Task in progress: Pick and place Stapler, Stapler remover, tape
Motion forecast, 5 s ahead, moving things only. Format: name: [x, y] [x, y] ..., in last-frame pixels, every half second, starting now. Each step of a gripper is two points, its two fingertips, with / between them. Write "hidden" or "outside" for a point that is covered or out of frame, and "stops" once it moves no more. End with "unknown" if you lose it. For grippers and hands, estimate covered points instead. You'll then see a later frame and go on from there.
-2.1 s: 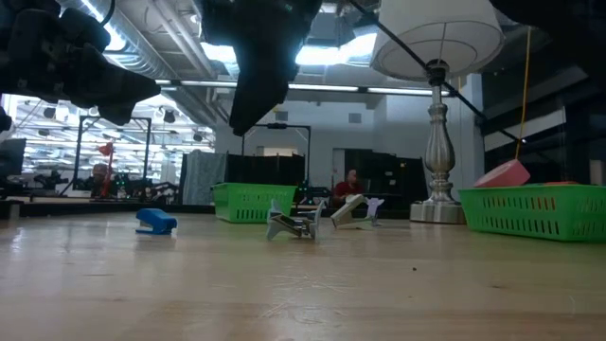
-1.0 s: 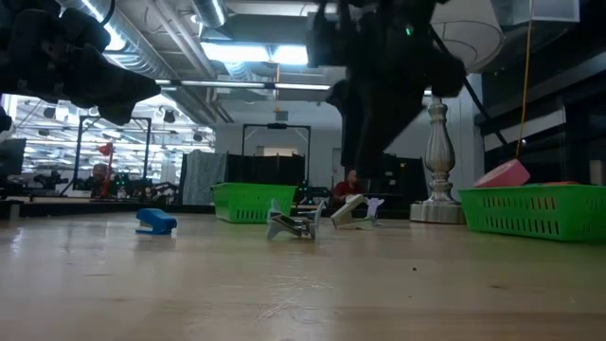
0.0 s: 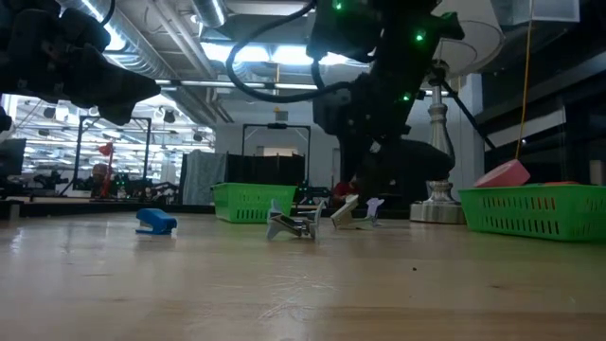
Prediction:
cream white stapler: [350, 213] [350, 213] [354, 216] [343, 214] [319, 189] [378, 147] [505, 104] hidden hidden hidden hidden
robot's right gripper: [361, 203]/[345, 185] [363, 207]/[349, 193] [356, 205]/[351, 200] [344, 199]/[344, 199] [322, 174]/[322, 174] [372, 140]/[372, 140] [490, 85]/[490, 85] outside outside outside [577, 126]/[575, 129]

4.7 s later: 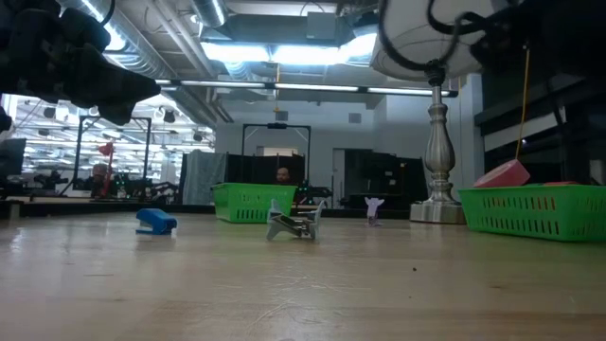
grey metal stapler: [294, 223] [294, 223] [294, 223] [294, 223] [294, 223] [301, 223] [312, 223] [316, 191] [369, 164] [471, 126] [538, 101]
robot's right gripper: outside [521, 127]/[520, 134] [419, 150]/[399, 156] [364, 175]/[341, 170] [334, 194]/[312, 185] [327, 218]/[309, 208] [325, 217]/[323, 216] [316, 172]/[316, 172] [359, 145]/[359, 145] [453, 108]/[453, 108] [573, 79]/[573, 79]

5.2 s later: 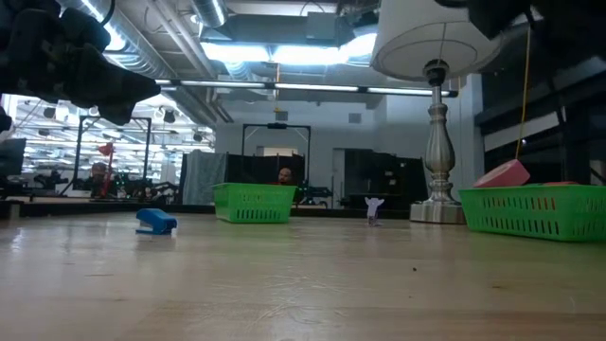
robot's right gripper: outside outside outside outside outside [494, 114]/[465, 141] [398, 183]/[385, 177] [395, 200]/[383, 188] [388, 211]/[376, 197] [373, 194]/[359, 187] [370, 206]/[352, 202]

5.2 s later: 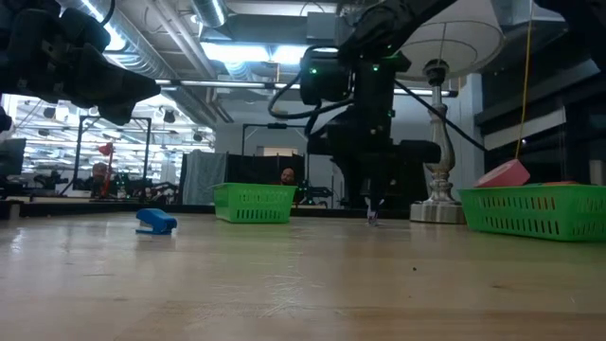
lilac staple remover: [373, 211] [373, 211] [375, 212] [379, 212] [406, 187] [449, 145] [483, 111] hidden hidden hidden hidden
robot's right gripper: [373, 212]/[355, 208] [376, 212]/[361, 209] [385, 217]/[364, 214] [379, 223]/[373, 222] [370, 201]/[365, 199] [391, 146]/[386, 146] [480, 107]/[474, 110] outside outside outside [511, 107]/[505, 134]

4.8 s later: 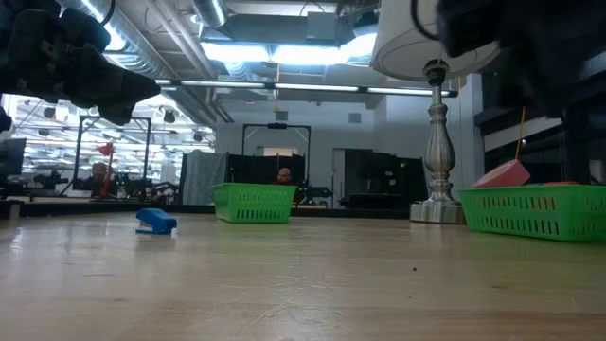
small blue stapler: [156, 222] [156, 222] [156, 222] [156, 222] [156, 222] [156, 222] [155, 222] [150, 222] [136, 164] [190, 119] [235, 120]
robot's right gripper: [575, 86]/[564, 115] [416, 161]/[422, 175] [279, 168]/[294, 175] [194, 184]/[215, 184] [132, 172]/[158, 172] [144, 197]/[170, 194] [140, 223]/[167, 219] [148, 227]/[158, 224] [132, 173]/[142, 172] [190, 122]/[196, 121] [235, 126]/[239, 125]

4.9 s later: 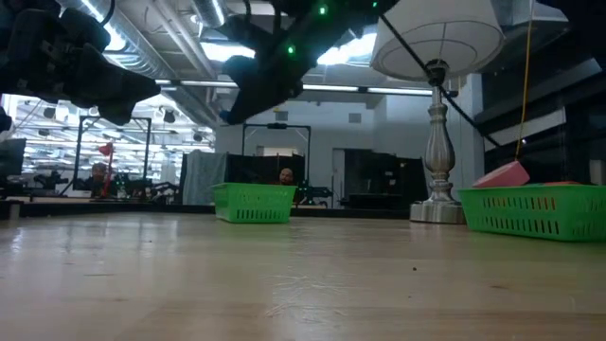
small blue stapler: [232, 117] [249, 133] hidden hidden hidden hidden hidden hidden hidden hidden hidden
robot's right gripper: [228, 120]/[233, 119] [247, 139]/[252, 138] [236, 134]/[239, 134] [248, 143]/[254, 140] [246, 102]/[255, 106] [380, 100]/[371, 106] [453, 101]/[435, 107] [462, 113]/[444, 113] [480, 69]/[459, 75] [499, 82]/[475, 87] [501, 70]/[478, 76]

